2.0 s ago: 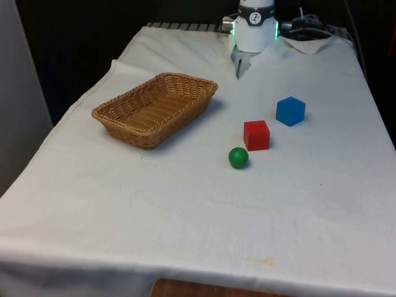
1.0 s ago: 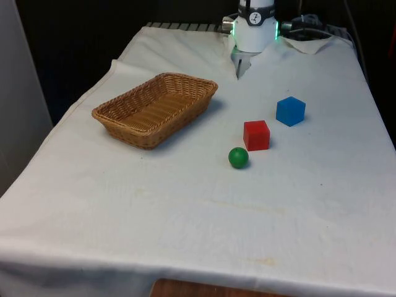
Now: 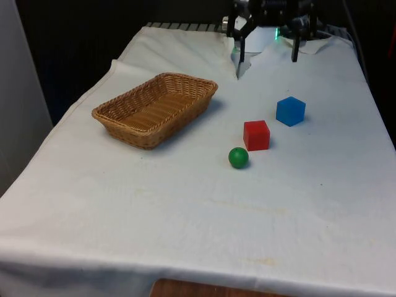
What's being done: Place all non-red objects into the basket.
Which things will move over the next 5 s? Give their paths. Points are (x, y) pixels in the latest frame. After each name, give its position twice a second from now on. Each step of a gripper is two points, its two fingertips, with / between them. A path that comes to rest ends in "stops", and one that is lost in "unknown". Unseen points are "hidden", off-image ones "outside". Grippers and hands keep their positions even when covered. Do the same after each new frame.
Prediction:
green ball: (238, 158) (238, 158) (238, 158) (238, 158) (238, 158) (238, 158) (238, 158) (238, 158) (236, 158) (234, 158) (234, 142)
black two-finger gripper: (242, 61)/(295, 61) (238, 83)/(288, 84) (227, 90)/(277, 92) (224, 109)/(272, 110) (220, 127)/(267, 128) (217, 143)/(262, 143) (214, 156)/(259, 154) (212, 161)/(256, 160) (216, 163)/(251, 162) (221, 165)/(247, 164) (222, 150)/(247, 148)

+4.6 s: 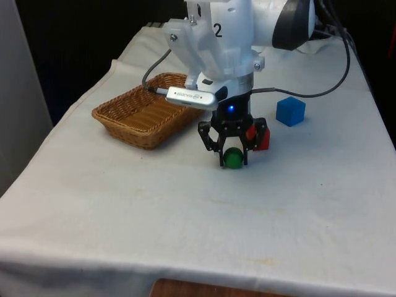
green ball: (233, 158) (234, 138) (234, 117) (224, 103) (210, 91) (196, 78) (186, 73) (173, 77) (158, 86) (152, 99) (153, 111)
black two-finger gripper: (222, 166)/(246, 165) (222, 146)/(247, 144) (223, 126)/(248, 124) (212, 112)/(237, 110) (198, 100)/(223, 97) (185, 87)/(209, 84) (176, 82)/(199, 79) (162, 86)/(184, 83) (148, 94)/(169, 93) (141, 106)/(163, 106) (136, 109)/(165, 109)

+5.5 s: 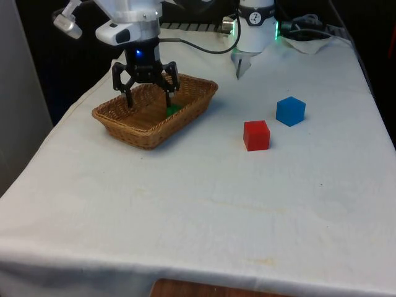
black two-finger gripper: (131, 107)/(169, 106) (136, 88)/(175, 87) (147, 66)/(189, 62) (165, 45)/(209, 41) (186, 30)/(231, 28) (209, 21)/(254, 20) (231, 20)/(276, 18) (253, 19)/(297, 17) (275, 22)/(317, 18) (291, 34)/(329, 27) (298, 53)/(333, 44)

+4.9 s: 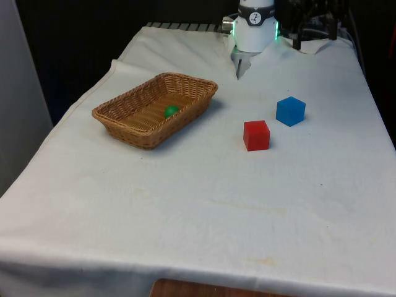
blue cube: (291, 111) (291, 111) (291, 111) (291, 111) (291, 111) (291, 111) (291, 111) (291, 111) (291, 111) (290, 111) (290, 100)
black two-finger gripper: (296, 49)/(332, 40) (298, 70)/(332, 60) (290, 87)/(322, 76) (283, 98)/(314, 86) (281, 107)/(311, 94) (279, 113)/(307, 101) (277, 118)/(305, 105) (276, 117)/(304, 105) (275, 118)/(303, 106) (279, 118)/(299, 109) (280, 107)/(299, 98)

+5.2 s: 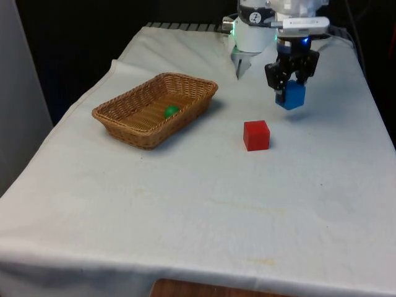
blue cube: (291, 95) (292, 76) (288, 66) (278, 67) (267, 68) (258, 68) (245, 68) (229, 69) (214, 71) (201, 73) (189, 73)
black two-finger gripper: (280, 101)/(299, 92) (281, 83)/(303, 74) (276, 75)/(299, 67) (265, 75)/(290, 69) (256, 75)/(279, 71) (246, 75)/(270, 71) (233, 74)/(257, 71) (217, 74)/(242, 72) (202, 77)/(227, 76) (190, 77)/(214, 77) (178, 77)/(201, 78)

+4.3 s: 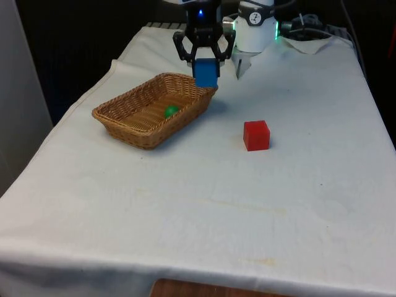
blue cube: (206, 72) (194, 73) (182, 73) (172, 74) (167, 79) (170, 86) (172, 96) stops
black two-finger gripper: (194, 77)/(218, 77) (183, 77)/(206, 78) (171, 77)/(194, 79) (161, 77)/(183, 81) (157, 81)/(177, 85) (160, 88)/(179, 92) (163, 97)/(181, 101) (157, 94)/(184, 101) (156, 88)/(186, 95) (160, 73)/(193, 80) (171, 58)/(207, 62)

